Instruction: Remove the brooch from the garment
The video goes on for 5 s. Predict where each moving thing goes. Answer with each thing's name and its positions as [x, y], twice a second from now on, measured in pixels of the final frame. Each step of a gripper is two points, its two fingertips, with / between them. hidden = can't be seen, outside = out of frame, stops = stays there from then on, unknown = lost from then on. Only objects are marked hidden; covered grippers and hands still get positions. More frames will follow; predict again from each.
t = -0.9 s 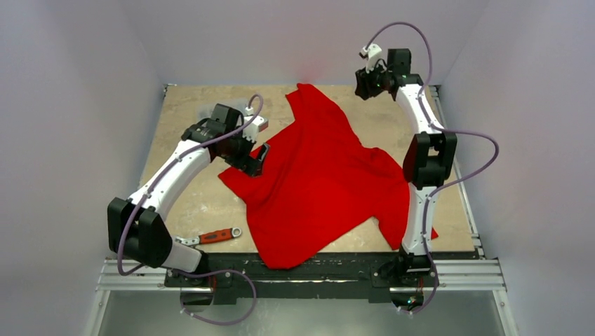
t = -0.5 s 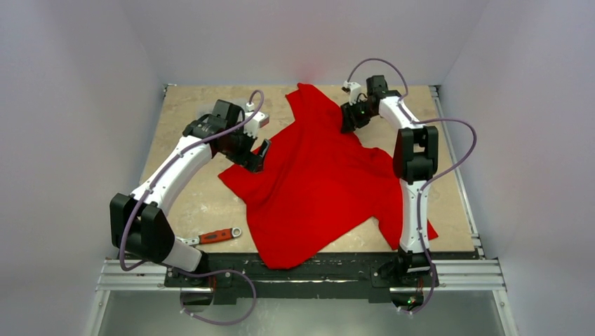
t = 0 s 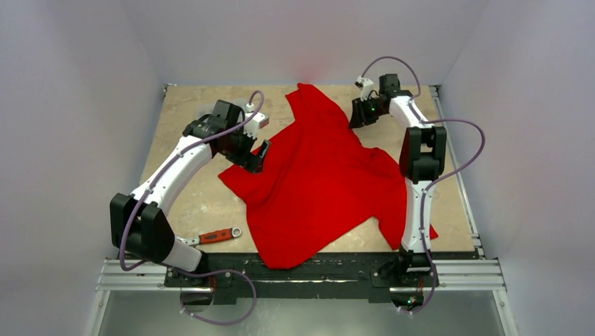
robot's left gripper: [241, 157]/[262, 170] [241, 158]/[263, 171] [241, 157]/[263, 170] [240, 157]/[262, 170] [240, 157]/[262, 170] [258, 162]/[281, 163] [216, 140]/[239, 132] [197, 142]/[222, 133] [196, 144]/[221, 135] [202, 140]/[227, 136] [249, 155]/[270, 164]
robot's right gripper: [350, 127]/[355, 125] [354, 130]/[359, 128] [355, 137]/[355, 137] [366, 112]/[366, 112] [371, 107]/[385, 98] [356, 122]/[373, 115] [284, 138]/[296, 137] [246, 167]/[257, 164] [229, 164]/[239, 161] [237, 156]/[250, 146] [376, 155]/[394, 149]

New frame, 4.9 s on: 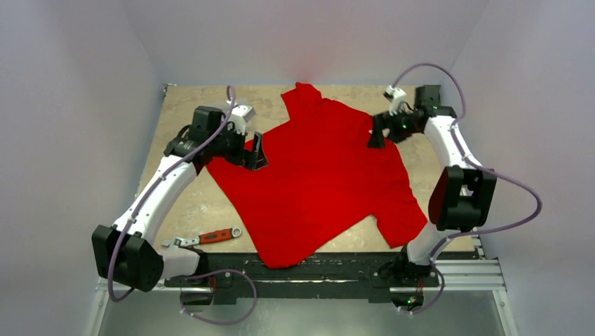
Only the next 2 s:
robot's left gripper: [246, 153]/[268, 162] [248, 158]/[270, 167] [243, 159]/[265, 167] [241, 159]/[263, 166] [225, 146]/[248, 148]
robot's right gripper: [366, 145]/[384, 137] [391, 175]/[408, 174] [380, 169]/[395, 167] [388, 175]/[404, 175] [395, 144]/[413, 142]

